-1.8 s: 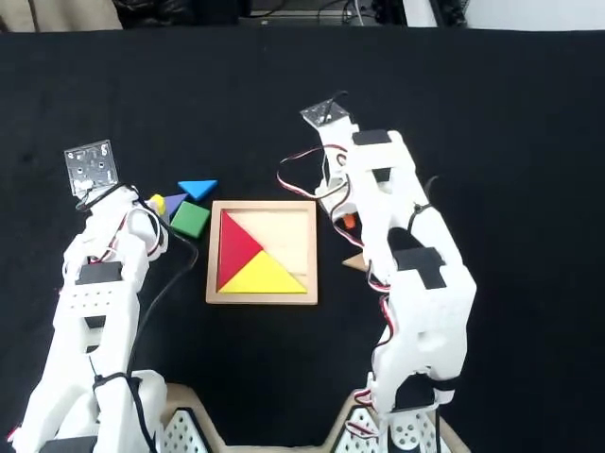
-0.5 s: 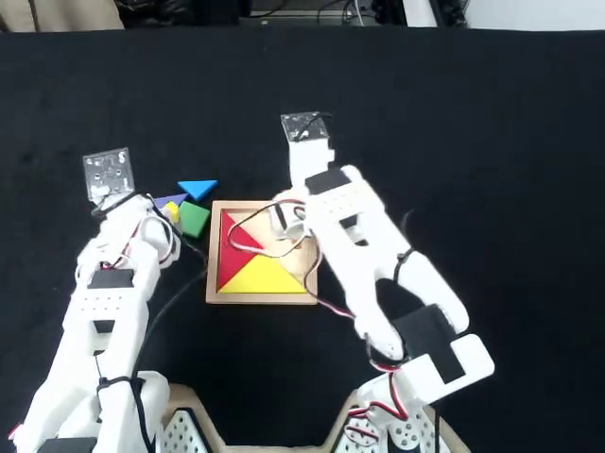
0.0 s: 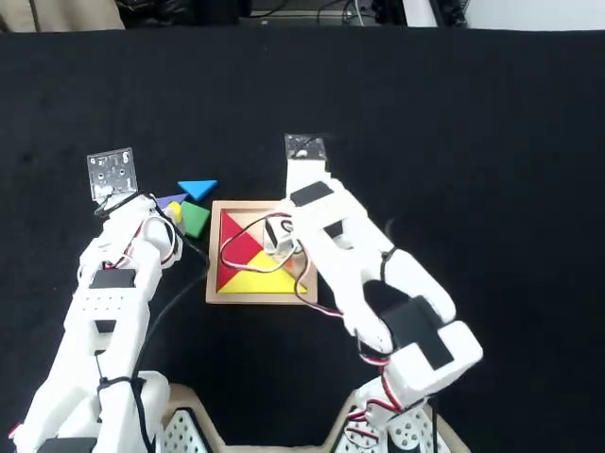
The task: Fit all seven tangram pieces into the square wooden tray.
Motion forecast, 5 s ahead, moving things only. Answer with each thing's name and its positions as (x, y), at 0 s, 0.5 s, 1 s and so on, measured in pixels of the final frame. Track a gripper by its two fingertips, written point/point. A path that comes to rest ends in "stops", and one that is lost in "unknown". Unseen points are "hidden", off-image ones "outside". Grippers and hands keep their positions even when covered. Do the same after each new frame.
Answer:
orange parallelogram: (296, 248) (298, 251) (301, 254) (302, 255) (303, 254) (307, 252) (305, 249) (313, 255) (300, 259) stops
right gripper: (285, 253)/(307, 251) (286, 252)/(309, 249) (288, 250)/(312, 247) (284, 243)/(311, 237) (279, 247)/(305, 239) (294, 242)/(318, 235) (293, 231)/(318, 222) (302, 246)/(324, 236) (311, 236)/(334, 227) (300, 247)/(322, 238) (288, 259)/(310, 248)

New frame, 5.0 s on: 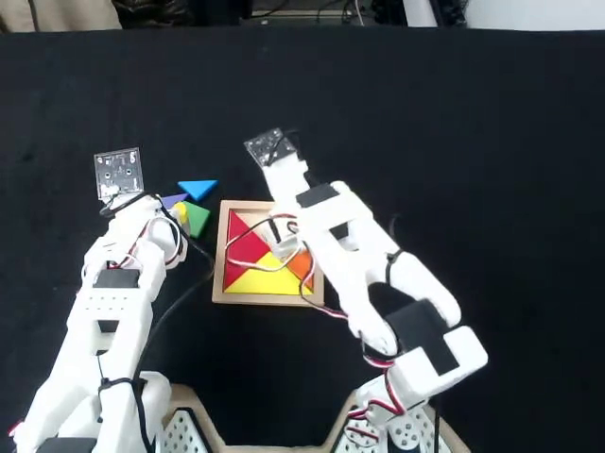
purple triangle: (164, 206) (164, 206) (164, 206) (164, 206) (165, 205) (168, 204) (170, 203) (172, 202) (170, 202) (177, 192) (217, 222)
left gripper: (180, 205)/(149, 211) (180, 205)/(149, 211) (158, 198)/(127, 200) (161, 210)/(135, 193) (161, 222)/(149, 192) (165, 224)/(157, 192) (172, 224)/(163, 192) (176, 223)/(167, 192) (177, 220)/(165, 193) (187, 201)/(173, 182) (248, 170)/(225, 165)
right gripper: (288, 259)/(310, 248) (296, 264)/(318, 252) (333, 249)/(355, 240) (338, 252)/(361, 243) (337, 253)/(360, 244) (337, 253)/(360, 244) (337, 253)/(360, 244) (337, 253)/(360, 244) (337, 253)/(360, 244) (349, 247)/(372, 241) (402, 224)/(427, 226)

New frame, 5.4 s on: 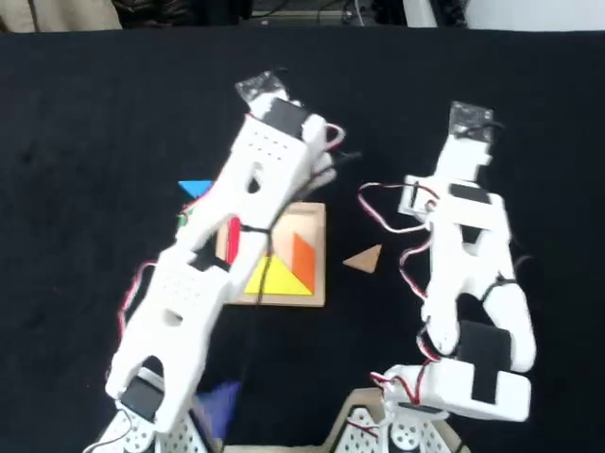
purple triangle: (217, 408) (272, 417) (272, 417) (272, 417) (272, 417) (272, 417) (272, 417) (272, 417) (272, 418) stops
left gripper: (304, 192)/(286, 183) (253, 127)/(233, 121) (134, 66)/(107, 71) (60, 172)/(34, 181) (19, 269)/(2, 286) (18, 272)/(1, 289) (18, 272)/(1, 289) (18, 272)/(1, 289) (18, 274)/(1, 291) (18, 273)/(1, 290) (16, 269)/(0, 286)
right gripper: (423, 223)/(447, 227) (423, 223)/(448, 227) (402, 225)/(427, 225) (339, 330)/(354, 310) (282, 397)/(282, 374) (267, 403)/(265, 379) (261, 396)/(264, 374) (251, 375)/(256, 352) (251, 399)/(255, 376) (258, 421)/(264, 399) (259, 423)/(266, 400)

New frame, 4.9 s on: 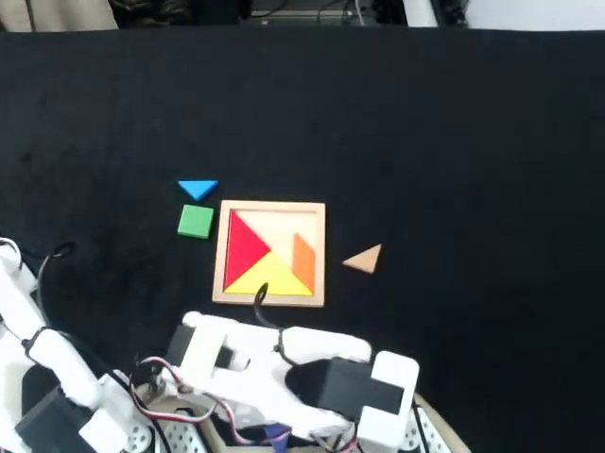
purple triangle: (274, 423) (274, 421) (273, 418) (272, 416) (260, 407) (260, 407) (260, 407) (260, 407) (256, 410) stops
right gripper: (259, 424)/(266, 401) (258, 418)/(266, 396) (258, 413)/(267, 391) (257, 408)/(268, 386) (238, 371)/(250, 350) (236, 376)/(247, 355) (241, 396)/(252, 374) (243, 386)/(254, 365) (246, 392)/(257, 372) (240, 390)/(251, 368) (234, 395)/(244, 373)

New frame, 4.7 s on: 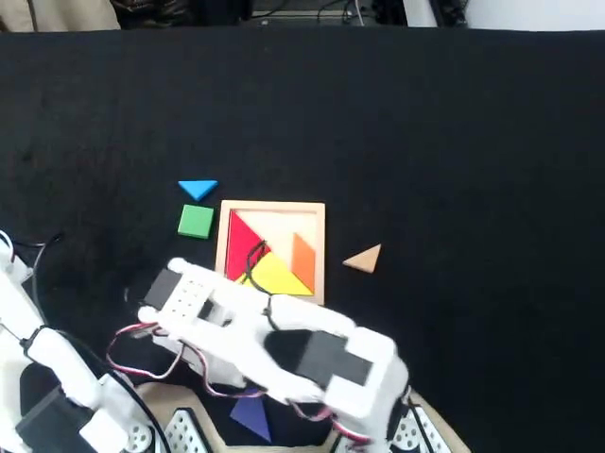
right gripper: (237, 386)/(248, 364) (233, 401)/(241, 378) (237, 407)/(246, 384) (236, 408)/(245, 385) (235, 409)/(244, 386) (234, 410)/(243, 387) (231, 395)/(241, 373) (228, 380)/(238, 359) (239, 403)/(250, 381) (245, 330)/(259, 311) (237, 392)/(247, 370)

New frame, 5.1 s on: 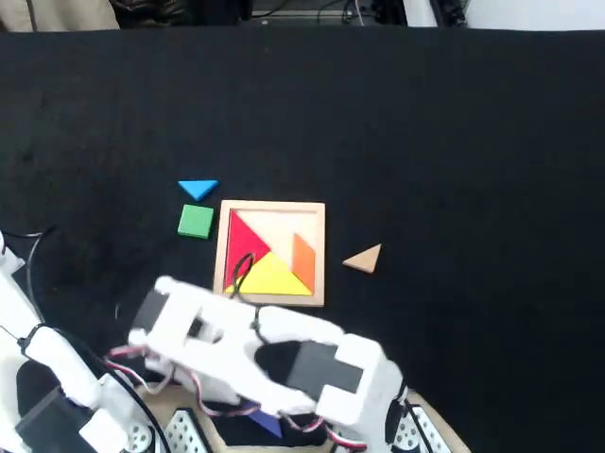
purple triangle: (263, 406) (265, 403) (262, 381) (259, 359) (258, 348) (258, 339) stops
left gripper: (8, 259)/(0, 277) (8, 259)/(0, 277) (8, 259)/(0, 277) (8, 259)/(0, 277) (27, 249)/(13, 264) (52, 236)/(29, 248) (101, 234)/(72, 242) (148, 239)/(116, 245) (137, 246)/(106, 261) (174, 262)/(143, 268) (216, 276)/(188, 270)
right gripper: (235, 404)/(245, 381) (241, 397)/(252, 376) (241, 384)/(252, 363) (240, 371)/(252, 350) (247, 339)/(261, 319) (256, 302)/(271, 284) (269, 285)/(285, 267) (282, 281)/(298, 262) (282, 279)/(298, 260) (314, 266)/(333, 252) (363, 259)/(387, 250)

